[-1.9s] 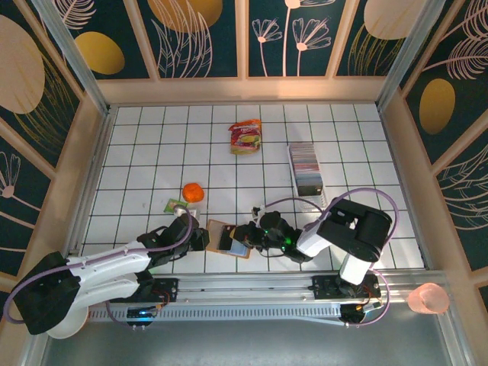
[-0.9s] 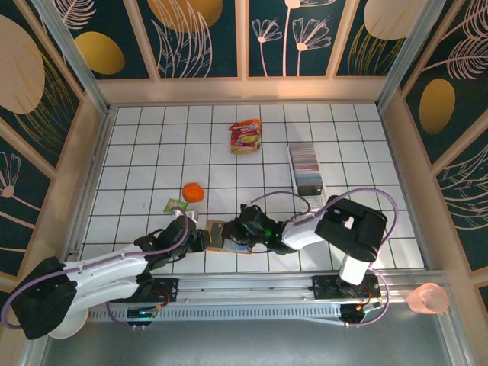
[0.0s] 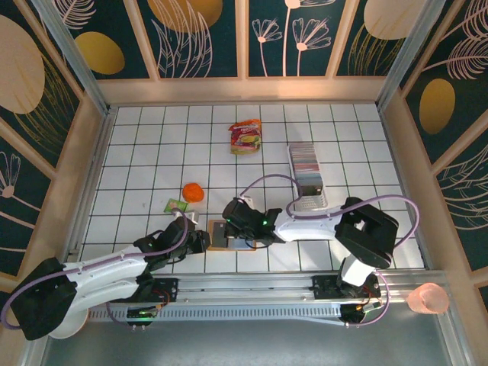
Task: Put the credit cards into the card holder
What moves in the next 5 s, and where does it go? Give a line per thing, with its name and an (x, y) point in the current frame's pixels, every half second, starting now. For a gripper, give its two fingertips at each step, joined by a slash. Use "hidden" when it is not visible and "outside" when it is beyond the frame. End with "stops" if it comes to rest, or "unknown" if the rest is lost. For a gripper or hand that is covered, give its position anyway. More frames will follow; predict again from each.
robot's left gripper: (207, 239)/(209, 238) (207, 239)/(209, 239) (207, 239)/(209, 239) (203, 239)/(207, 238) (208, 237)/(209, 237) (207, 240)/(207, 240) (207, 241)/(207, 241) (207, 241)/(207, 241) (206, 236)/(206, 236) (192, 237)/(193, 237) (184, 230)/(187, 229)
robot's right gripper: (231, 227)/(231, 227) (232, 231)/(232, 231) (229, 230)/(229, 230) (230, 228)/(233, 228) (241, 238)/(248, 239) (239, 239)/(249, 240) (229, 236)/(239, 237) (221, 233)/(230, 235) (217, 233)/(226, 235) (206, 231)/(214, 232) (200, 206)/(209, 205)

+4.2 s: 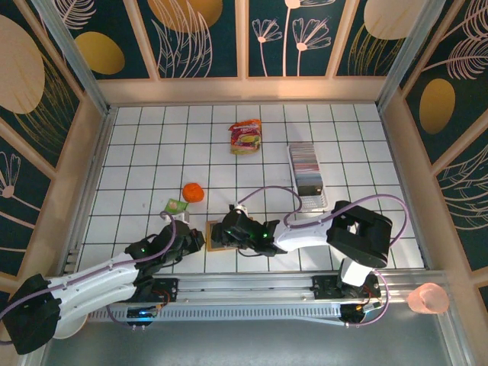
robot's left gripper: (202, 236)/(202, 236) (187, 232)/(188, 232) (188, 230)/(194, 228) (200, 228)/(211, 225) (203, 228)/(215, 227) (202, 230)/(215, 229) stops
robot's right gripper: (215, 233)/(224, 234) (193, 222)/(201, 222) (220, 190)/(232, 184) (290, 180)/(298, 157) (312, 190)/(313, 164) (309, 193)/(307, 168) (309, 191)/(307, 173) (309, 187)/(308, 175) (310, 187)/(309, 179) stops

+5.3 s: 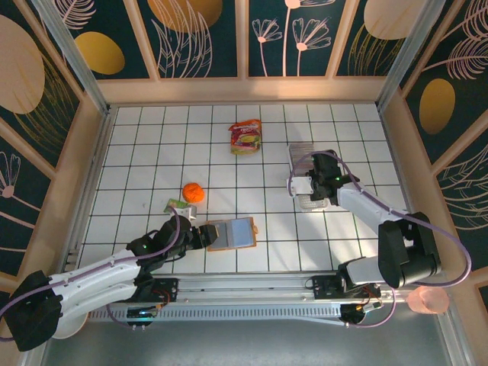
black credit card: hidden hidden hidden (285, 200) (275, 216) (288, 207) (300, 198) (310, 191) stops
robot's right gripper: (310, 185)/(310, 179) (311, 185)/(311, 182) (312, 186)/(312, 186) (287, 202)/(287, 202) (279, 218)/(279, 218) (317, 198)/(317, 198) (313, 190)/(313, 190) (309, 187)/(309, 185) (310, 195)/(309, 172) (309, 192)/(307, 169) (310, 187)/(309, 175)

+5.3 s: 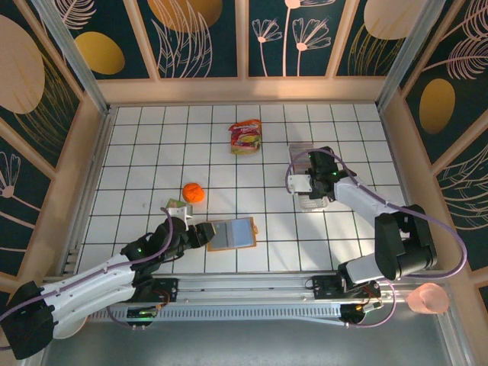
black credit card: (310, 190) hidden hidden hidden (241, 209) (239, 217) (235, 230) (232, 231) stops
robot's left gripper: (203, 229)/(213, 227) (203, 229)/(213, 227) (203, 229)/(213, 227) (203, 228)/(211, 226) (203, 226)/(211, 224) (208, 233)/(209, 233) (208, 235)/(208, 235) stops
robot's right gripper: (311, 186)/(310, 178) (311, 184)/(311, 183) (312, 184)/(312, 184) (290, 205)/(290, 205) (254, 203)/(254, 203) (234, 223)/(234, 223) (235, 229)/(235, 229) (232, 230)/(232, 230) stops

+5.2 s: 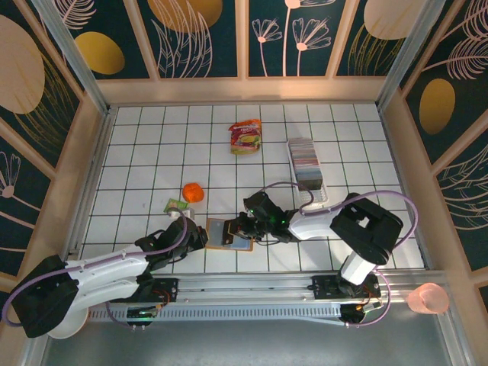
robot's right gripper: (230, 231)/(230, 231) (232, 233)/(232, 233) (231, 233)/(231, 234) (228, 234)/(228, 234) (221, 231)/(230, 234) (226, 231)/(238, 233) (226, 232)/(238, 233) (229, 230)/(245, 230) (236, 231)/(242, 231) stops

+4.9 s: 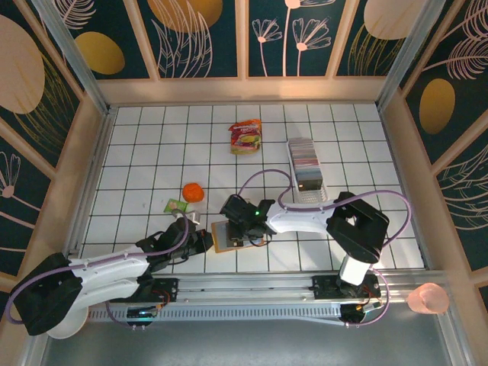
black credit card: (234, 235) (226, 236) (225, 236) stops
robot's right gripper: (234, 234)/(243, 234) (222, 237)/(231, 236) (239, 228)/(250, 229) (249, 239)/(258, 240) (248, 239)/(258, 239) (244, 239)/(254, 240) (233, 239)/(243, 239) (224, 236)/(233, 237) (218, 236)/(228, 238) (205, 227)/(214, 229) (210, 207)/(219, 206)

